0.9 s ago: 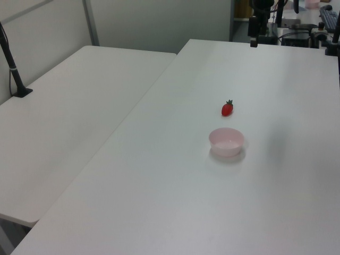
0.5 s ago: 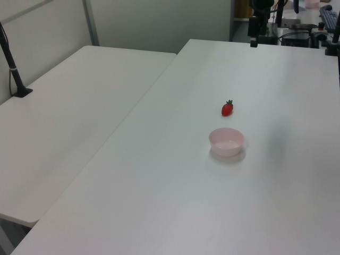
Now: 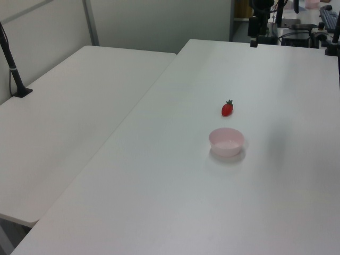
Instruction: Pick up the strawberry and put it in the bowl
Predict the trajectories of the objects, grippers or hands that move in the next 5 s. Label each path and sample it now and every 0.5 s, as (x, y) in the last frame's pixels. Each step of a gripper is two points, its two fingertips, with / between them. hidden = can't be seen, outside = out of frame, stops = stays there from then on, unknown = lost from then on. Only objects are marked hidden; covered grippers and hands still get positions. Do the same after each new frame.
red strawberry: (227, 109) (227, 109) (227, 109) (227, 109) (227, 109) (224, 109) (223, 109) (225, 111) (228, 125) (230, 139) (227, 146)
gripper: (262, 36)/(254, 47) (261, 36)/(254, 47) (255, 45)/(250, 57) (240, 69)/(234, 80) (234, 93)/(220, 102) (230, 111)/(217, 115) (227, 111)/(218, 114) (226, 107)/(220, 111) (225, 119)/(222, 126) (234, 135)/(232, 144) (231, 111)/(225, 127)

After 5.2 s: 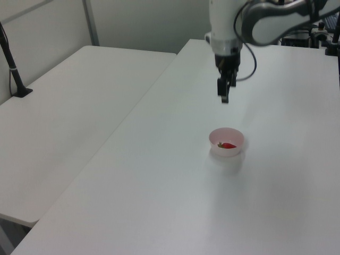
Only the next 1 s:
gripper: (232, 88)/(225, 104) (246, 58)/(237, 72) (256, 42)/(246, 54)

